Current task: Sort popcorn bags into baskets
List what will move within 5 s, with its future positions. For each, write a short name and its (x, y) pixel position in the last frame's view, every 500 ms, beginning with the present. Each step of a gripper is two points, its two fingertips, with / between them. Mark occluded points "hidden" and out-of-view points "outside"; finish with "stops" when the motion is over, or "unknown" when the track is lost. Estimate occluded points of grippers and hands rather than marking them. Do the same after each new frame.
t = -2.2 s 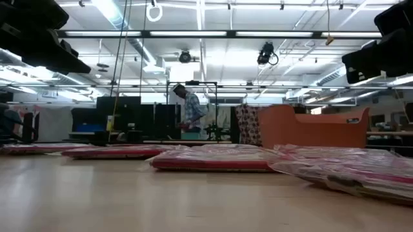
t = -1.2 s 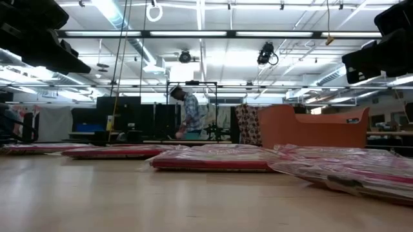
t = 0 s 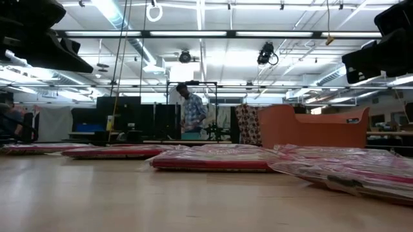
red popcorn bag in clear wrapper: (332, 155) (332, 155) (332, 155) (332, 155) (332, 155) (333, 155) (334, 156) (338, 148) (342, 112) (323, 92) (317, 106)
robot's left gripper: (93, 70)/(91, 70) (103, 37)/(102, 36) outside (110, 4)/outside (113, 12)/(113, 4) (114, 12)/outside stops
robot's right gripper: (343, 59)/(341, 60) (327, 16)/(326, 18) (310, 28)/(310, 30) (288, 3)/(288, 6) (290, 63)/(290, 66) (316, 119)/(320, 130) (335, 153)/(337, 159) (339, 156)/(339, 156) (337, 95)/(337, 95) (324, 77)/(324, 77) (310, 94)/(309, 94)

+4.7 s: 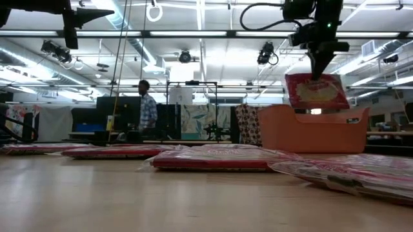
red popcorn bag in clear wrapper: (316, 92) (317, 116) hidden hidden hidden hidden hidden hidden hidden hidden hidden
red popcorn bag in clear wrapper: (358, 177) (358, 177) (358, 177) (358, 177) (358, 177) (358, 177) (358, 177) (357, 177) (355, 175) (354, 169) (358, 127)
robot's left gripper: (114, 10)/outside (114, 10)/outside (115, 8)/outside (122, 29)/(122, 14) (129, 54)/(132, 40) (134, 76)/(140, 62) (94, 52)/(96, 28) (73, 34)/(72, 5) (53, 18)/outside (45, 15)/outside (110, 37)/(110, 16)
robot's right gripper: (315, 80)/(314, 80) (310, 107)/(310, 107) (314, 116)/(309, 115) (300, 82)/(298, 83) (266, 46)/(262, 55) (284, 75)/(274, 87) (319, 92)/(299, 107) (346, 142)/(309, 150) (346, 168)/(322, 167) (342, 163)/(342, 163) (340, 102)/(340, 102)

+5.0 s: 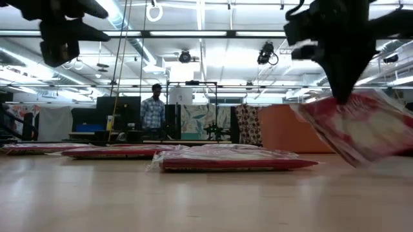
red popcorn bag in clear wrapper: (358, 127) (329, 85) (315, 93) hidden hidden hidden hidden hidden hidden hidden hidden
red popcorn bag in clear wrapper: (230, 160) (230, 160) (230, 160) (230, 160) (230, 160) (230, 160) (230, 160) (230, 160) (232, 159) (242, 155) (253, 151)
robot's left gripper: (110, 37)/(110, 16) (123, 43)/(127, 26) (132, 46)/(136, 30) (134, 48)/(138, 34) (126, 65)/(131, 51) (117, 118)/(120, 109) (128, 131)/(127, 125) (110, 92)/(109, 72) (113, 10)/outside outside outside
robot's right gripper: (340, 102)/(340, 102) (319, 70)/(319, 70) (307, 80)/(307, 80) (301, 112)/(300, 112) (298, 98)/(297, 97) (288, 59)/(288, 60) (266, 39)/(265, 43) (243, 74)/(239, 84) (228, 124)/(221, 131) (217, 141)/(210, 143) (221, 158)/(220, 158)

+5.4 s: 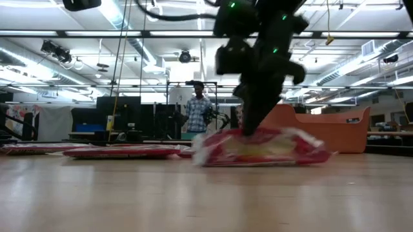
red popcorn bag in clear wrapper: (261, 148) (283, 113) (301, 89) hidden hidden hidden hidden hidden hidden hidden hidden
red popcorn bag in clear wrapper: hidden hidden (263, 152) (263, 152) (263, 152) (263, 152) (263, 152) (263, 152) (267, 153) (273, 154) (278, 154)
robot's left gripper: outside outside outside outside outside (131, 15)/outside (131, 15)/outside (131, 15)/outside (130, 14)/outside stops
robot's right gripper: (247, 134)/(247, 134) (284, 77)/(284, 77) (295, 77)/(295, 77) (296, 106)/(295, 106) (297, 106)/(295, 105) (282, 75)/(280, 77) (275, 78)/(274, 82) (259, 122)/(258, 123) (266, 153)/(262, 151) (289, 125)/(281, 127) (287, 107)/(287, 111)

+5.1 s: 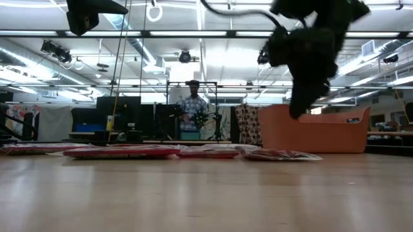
red popcorn bag in clear wrapper: (279, 155) (277, 155) (275, 155) (256, 154) (249, 153) (271, 154) (283, 155) (296, 155) (303, 156) stops
red popcorn bag in clear wrapper: (120, 152) (120, 152) (120, 152) (107, 152) (97, 152) stops
red popcorn bag in clear wrapper: (208, 153) (208, 153) (208, 153) (192, 152) (179, 152) stops
robot's right gripper: (291, 114)/(293, 118) (289, 133)/(300, 144) (278, 145)/(295, 158) (257, 151)/(271, 161) (268, 159)/(268, 160) (286, 129)/(286, 129) (302, 117)/(302, 117) (313, 138)/(316, 142) (272, 127)/(272, 128) (261, 143)/(261, 137) (281, 164)/(282, 156)

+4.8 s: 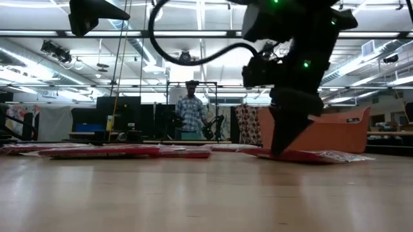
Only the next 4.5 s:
red popcorn bag in clear wrapper: (303, 156) (299, 150) (302, 130) (302, 105) (304, 94) hidden hidden hidden hidden hidden
robot's left gripper: (130, 17)/outside (129, 19)/outside (129, 19)/outside (129, 21)/(131, 2) (131, 22)/(135, 5) (131, 23)/(135, 5) (131, 51)/(135, 37) (118, 124)/(117, 125) (113, 148)/(107, 159) (108, 157)/(106, 161)
robot's right gripper: (274, 155)/(275, 147) (287, 165)/(287, 162) (295, 132)/(294, 131) (296, 60)/(295, 60) (307, 91)/(305, 89) (305, 109)/(304, 107) (267, 68)/(267, 68) (251, 45)/(250, 45) stops

